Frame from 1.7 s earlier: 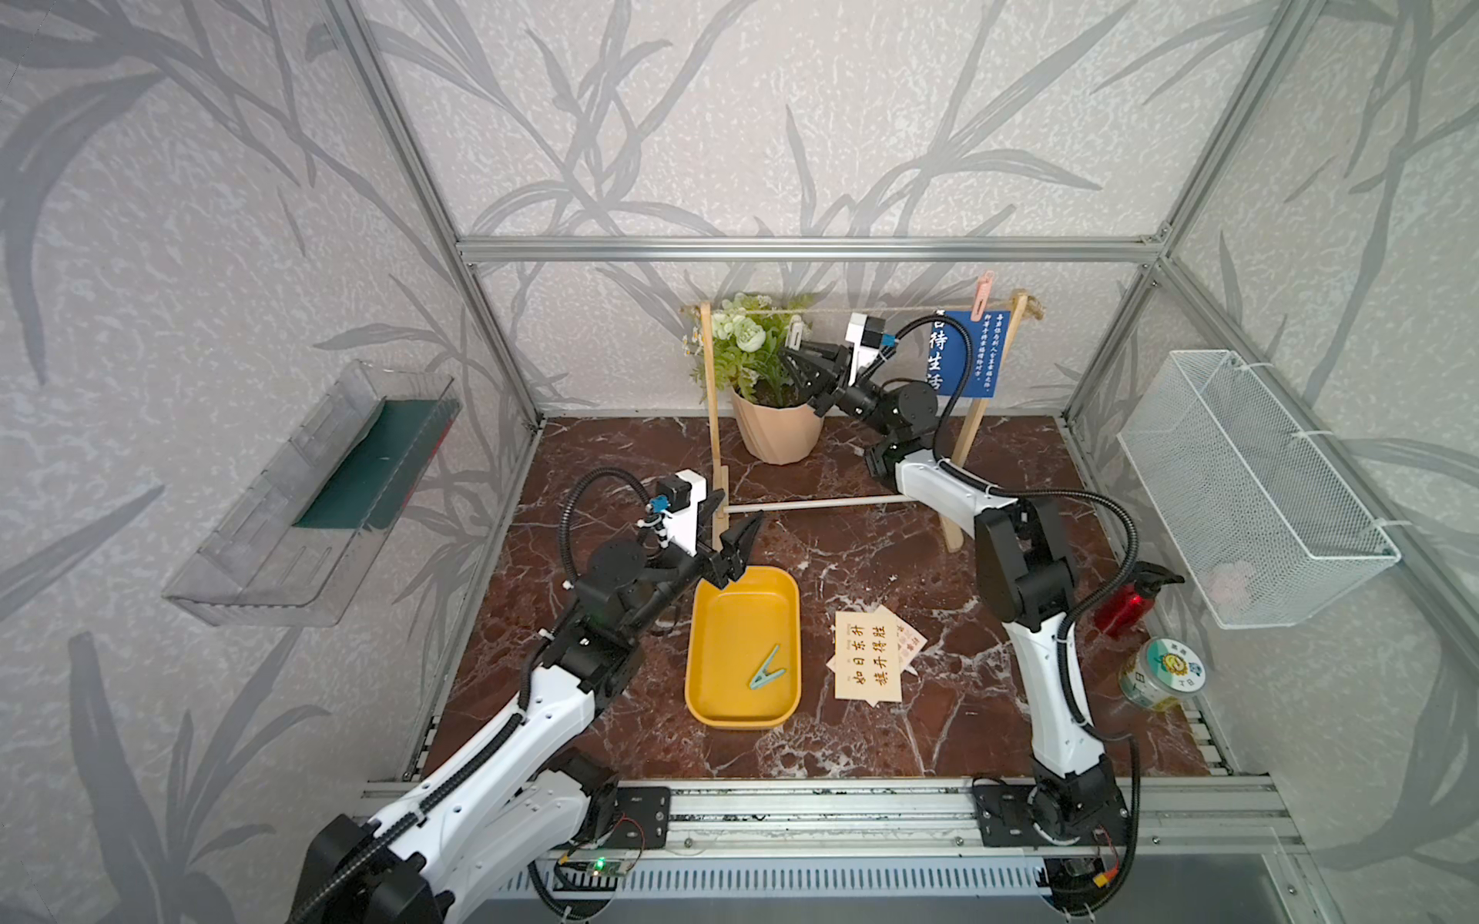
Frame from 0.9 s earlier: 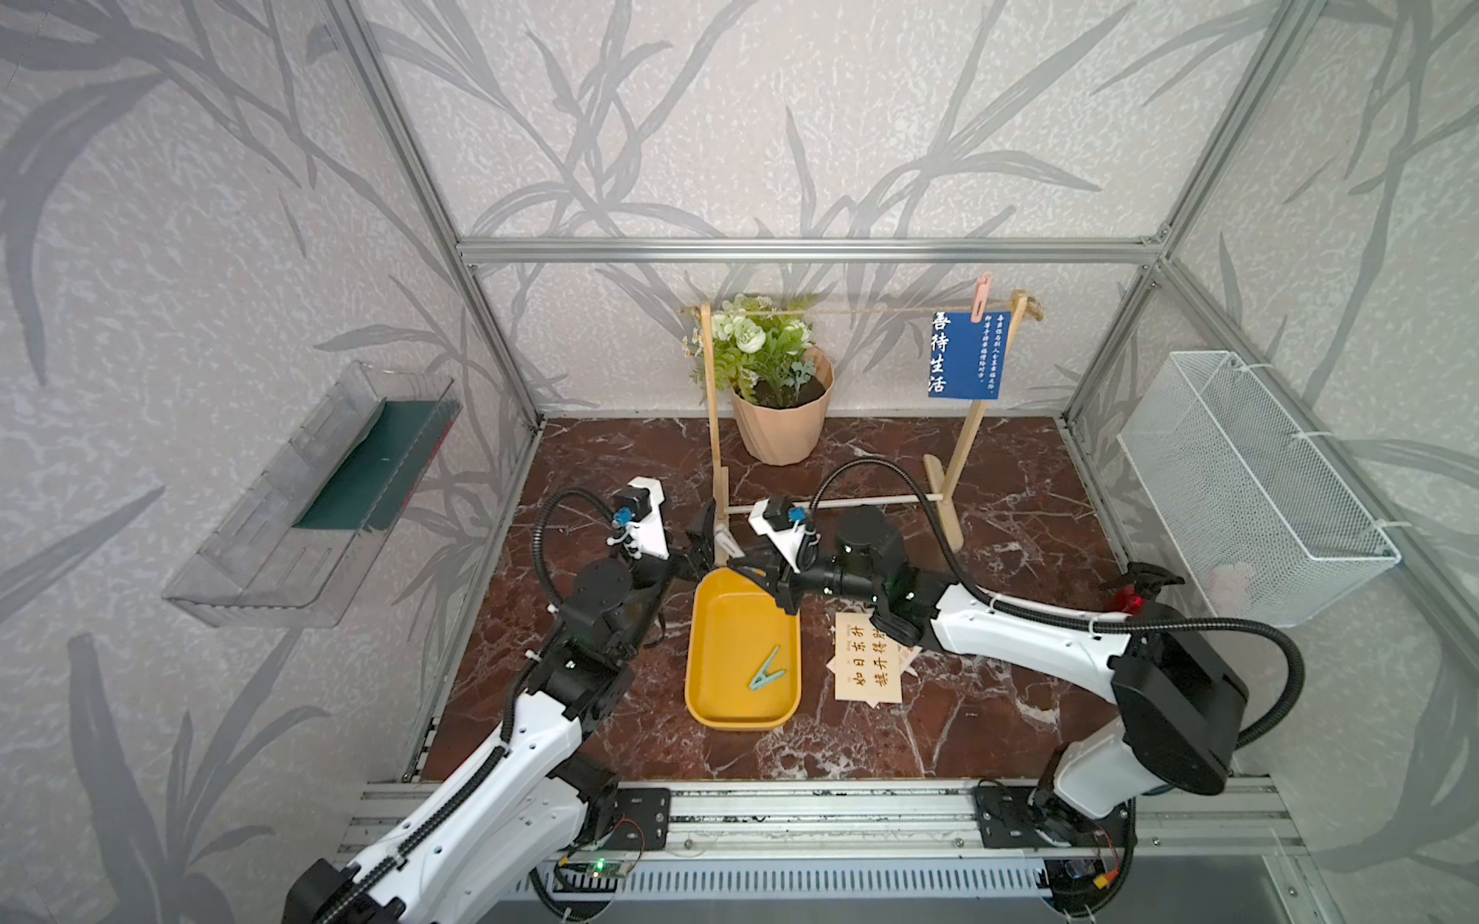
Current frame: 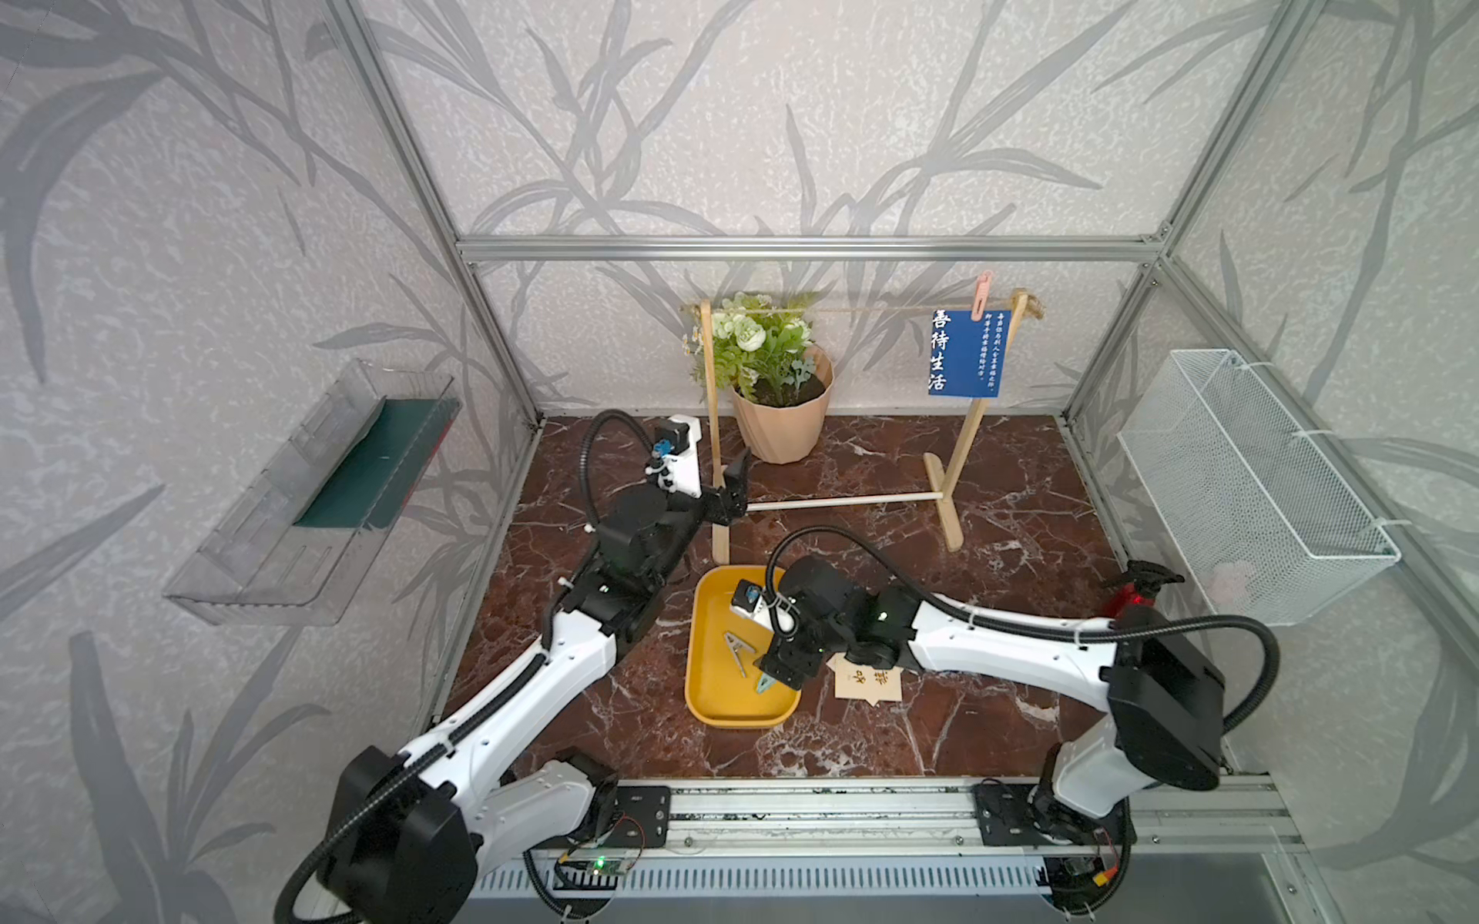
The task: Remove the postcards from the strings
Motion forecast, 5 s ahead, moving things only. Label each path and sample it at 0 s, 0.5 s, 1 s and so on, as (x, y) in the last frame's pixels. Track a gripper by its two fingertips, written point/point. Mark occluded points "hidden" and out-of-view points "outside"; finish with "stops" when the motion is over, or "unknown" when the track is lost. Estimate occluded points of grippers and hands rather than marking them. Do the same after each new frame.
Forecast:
blue postcard: (968, 353) (968, 353) (967, 352) (967, 353) (969, 357) (963, 354) (932, 341) (922, 357) stops
pink clothespin: (980, 296) (980, 296) (980, 295) (980, 294) (980, 297) (973, 296) (943, 281) (933, 299) stops
robot's left gripper: (700, 440)/(750, 452) (845, 354)/(882, 382) (911, 346)/(939, 373) (938, 350)/(962, 378) (951, 366)/(954, 369) (946, 368)/(946, 369) (916, 350)/(916, 351) (907, 373)/(907, 374) stops
robot's right gripper: (759, 661)/(781, 605) (882, 431)/(938, 398) (948, 311)/(1014, 290) (972, 254)/(1039, 234) (945, 261)/(1004, 238) (957, 246)/(1017, 223) (952, 255)/(1007, 235) (933, 279)/(963, 253) (911, 298)/(933, 269) (903, 302)/(917, 278) (904, 302)/(910, 284)

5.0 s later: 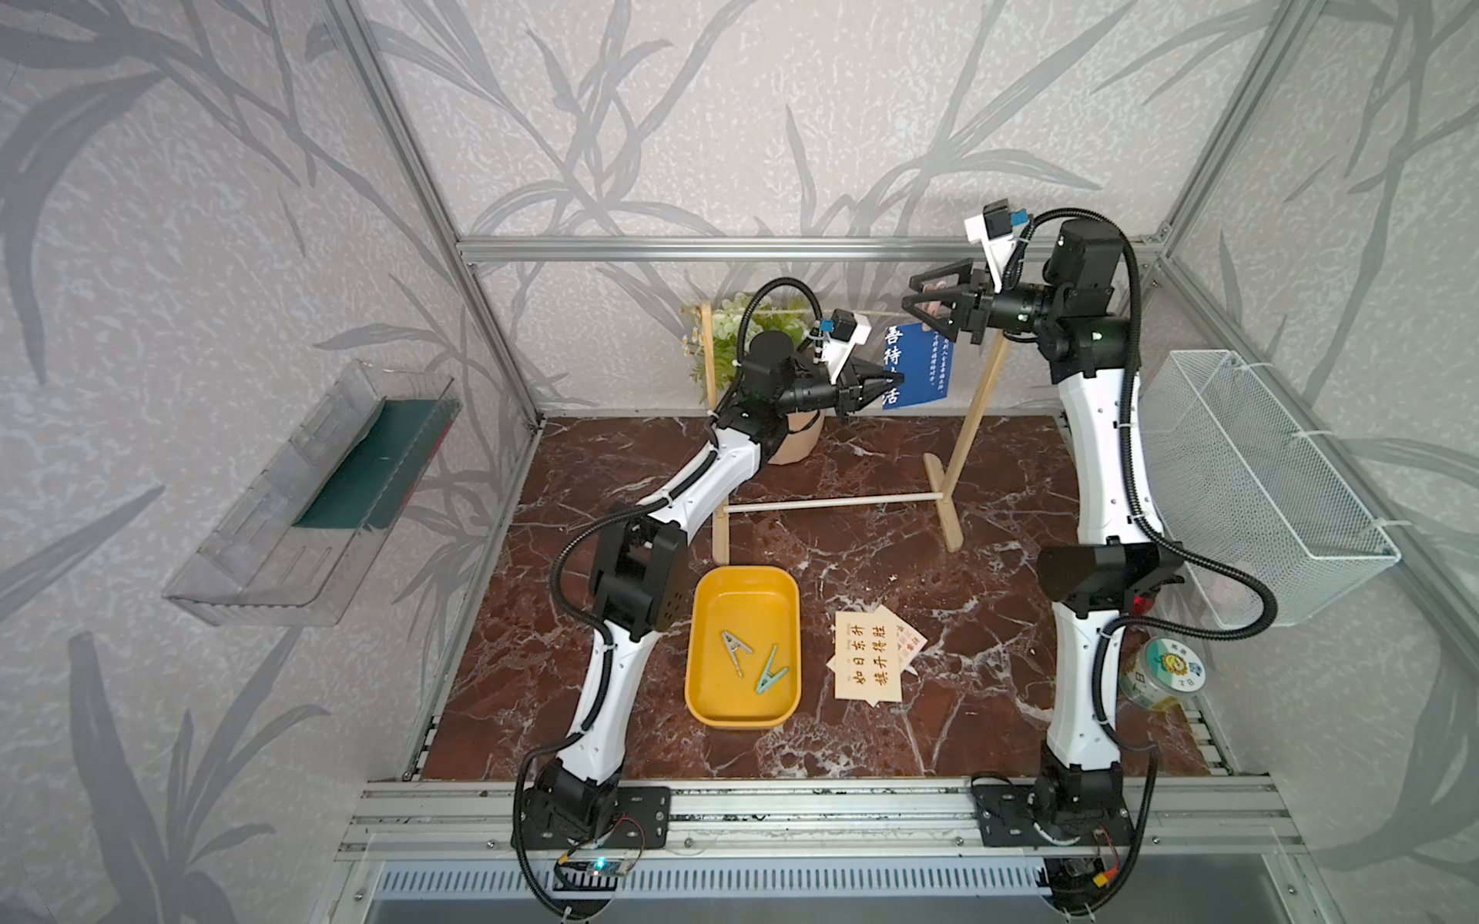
blue postcard: (917, 365) (921, 367) (922, 369) (919, 368) (919, 367) (920, 367) (923, 369) (922, 368) (917, 382) (911, 395) (886, 453)
robot's left gripper: (904, 377)/(904, 377) (904, 378)/(905, 378) (902, 377)/(903, 378) (901, 378)/(901, 378) (902, 378)/(902, 378) (901, 378)/(902, 378) (905, 380)/(905, 381) (905, 381)/(905, 381) (903, 389)/(903, 389) (896, 413)/(896, 413) (879, 443)/(879, 443)
robot's right gripper: (904, 302)/(910, 284) (906, 299)/(908, 288) (905, 304)/(907, 290) (907, 308)/(909, 291) (919, 303)/(919, 292) (922, 305)/(920, 291) (919, 292)/(917, 284) (919, 295)/(916, 282) (916, 303)/(919, 284) (930, 295)/(938, 272) (923, 414)/(945, 395)

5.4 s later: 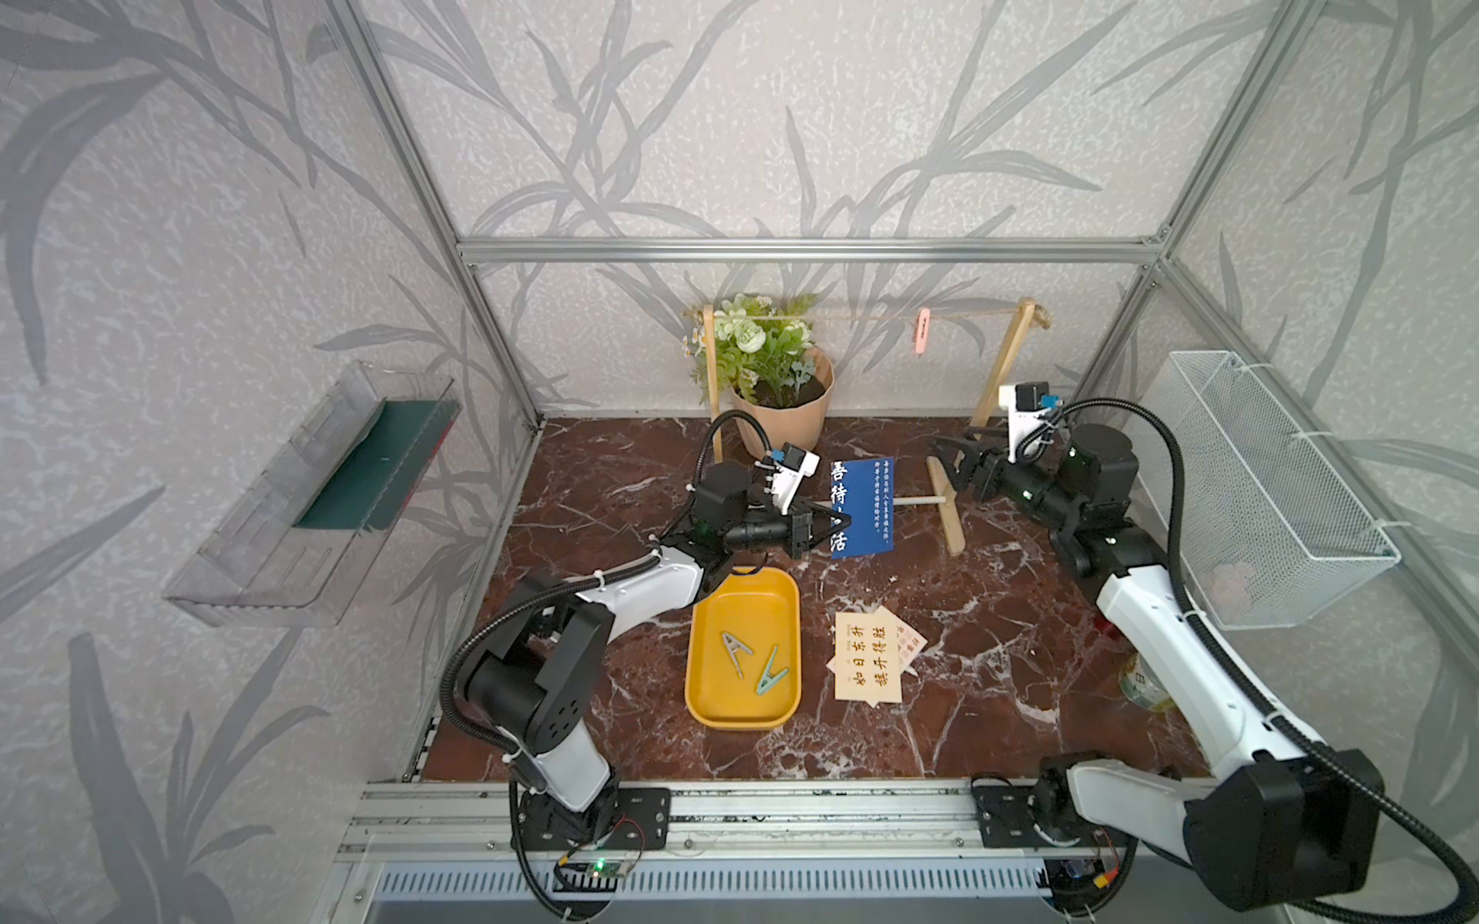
blue postcard: (862, 508) (888, 626) (890, 644) stops
pink clothespin: (922, 330) (922, 330) (922, 330) (922, 330) (922, 330) (920, 335) (907, 363) (862, 450) (768, 624) stops
robot's left gripper: (850, 523)/(850, 523) (866, 630)/(875, 635) (836, 593)/(868, 618) (827, 563)/(862, 596) (828, 561)/(863, 594) (826, 564)/(861, 597) (827, 563)/(861, 597) (749, 543)/(795, 564) (584, 566)/(644, 550) (540, 567)/(599, 546) (562, 561)/(618, 545)
robot's right gripper: (932, 439)/(963, 430) (909, 423)/(936, 414) (912, 367)/(941, 345) (896, 337)/(919, 323) (897, 331)/(904, 324) (897, 331)/(901, 326) (891, 356)/(896, 352) (835, 453)/(841, 447) (748, 656)/(755, 642) (786, 614)/(825, 564) (965, 547)/(1028, 543)

